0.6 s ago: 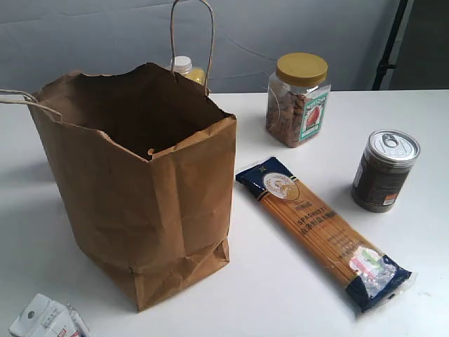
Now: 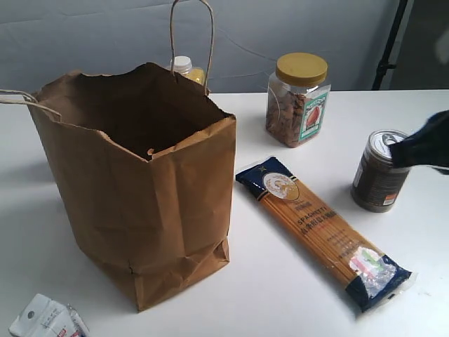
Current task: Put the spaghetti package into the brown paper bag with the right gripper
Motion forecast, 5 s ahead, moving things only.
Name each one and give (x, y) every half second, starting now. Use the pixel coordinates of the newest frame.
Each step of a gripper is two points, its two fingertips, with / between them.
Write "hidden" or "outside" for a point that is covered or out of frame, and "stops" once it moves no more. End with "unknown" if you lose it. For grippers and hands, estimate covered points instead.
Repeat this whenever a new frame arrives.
spaghetti package: (322, 230) (322, 230) (322, 230) (326, 231) (355, 184) (286, 99) (200, 31) (158, 66) (150, 105) (149, 126) hidden
brown paper bag: (142, 179) (142, 179) (142, 179) (142, 179) (142, 179) (142, 179) (143, 179) (149, 181) (149, 185) (154, 191) (160, 204)
robot's right gripper: (405, 154)/(411, 152) (303, 220)/(357, 193) (287, 230)/(333, 201) (302, 234)/(321, 220) (324, 186)/(348, 177) outside outside (116, 23)/(145, 15) (133, 105)/(159, 91) (144, 139)/(173, 122) (122, 10)/outside

